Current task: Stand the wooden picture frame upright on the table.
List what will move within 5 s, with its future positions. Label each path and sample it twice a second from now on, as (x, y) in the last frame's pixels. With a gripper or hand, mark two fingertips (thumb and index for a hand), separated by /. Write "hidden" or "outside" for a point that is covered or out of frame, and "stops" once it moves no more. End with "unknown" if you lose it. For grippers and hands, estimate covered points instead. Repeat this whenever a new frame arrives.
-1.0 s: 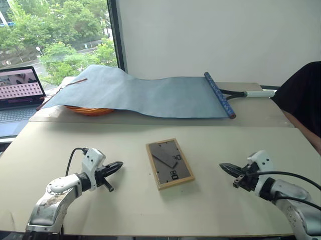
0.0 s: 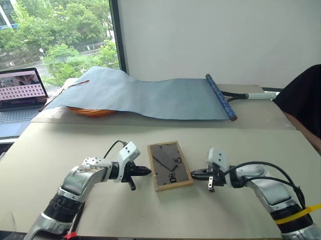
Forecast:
wooden picture frame: (169, 166) (167, 168) (166, 168) (168, 167) (170, 166) (161, 155) (171, 161) (172, 161) (159, 155) (165, 157) (171, 151)
left gripper: (151, 170)/(151, 172) (146, 173)/(145, 175) (141, 175)/(140, 176) (153, 180)/(155, 179) (165, 179)/(169, 176) (153, 169)/(157, 166) (159, 173)/(162, 172) (160, 173)/(164, 171) (147, 169)/(151, 166) (152, 169)/(156, 167) (148, 167)/(153, 168)
right gripper: (191, 173)/(191, 175) (192, 170)/(192, 172) (195, 163)/(195, 164) (191, 168)/(192, 170) (187, 170)/(187, 173) (198, 165)/(198, 166) (174, 143)/(169, 156) (174, 151)/(168, 171) (199, 151)/(207, 129) (176, 151)/(178, 133) (180, 149)/(177, 143)
human hand on the left: outside outside outside outside outside outside outside outside (11, 128)/(23, 125) (24, 128)/(34, 122) outside

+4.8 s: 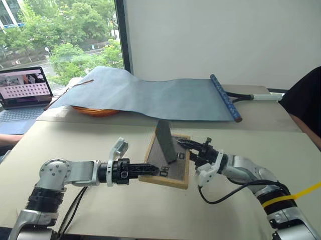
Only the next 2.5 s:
wooden picture frame: (168, 159) (177, 138) (178, 141) (177, 149) stops
left gripper: (155, 171)/(159, 170) (136, 160)/(144, 166) (133, 156)/(141, 165) (135, 156)/(143, 168) (125, 150)/(136, 163) (115, 146)/(128, 159)
right gripper: (179, 151)/(176, 140) (181, 147)/(177, 146) (180, 157)/(177, 160) (180, 165)/(175, 174) (212, 154)/(204, 166) (220, 153)/(208, 166)

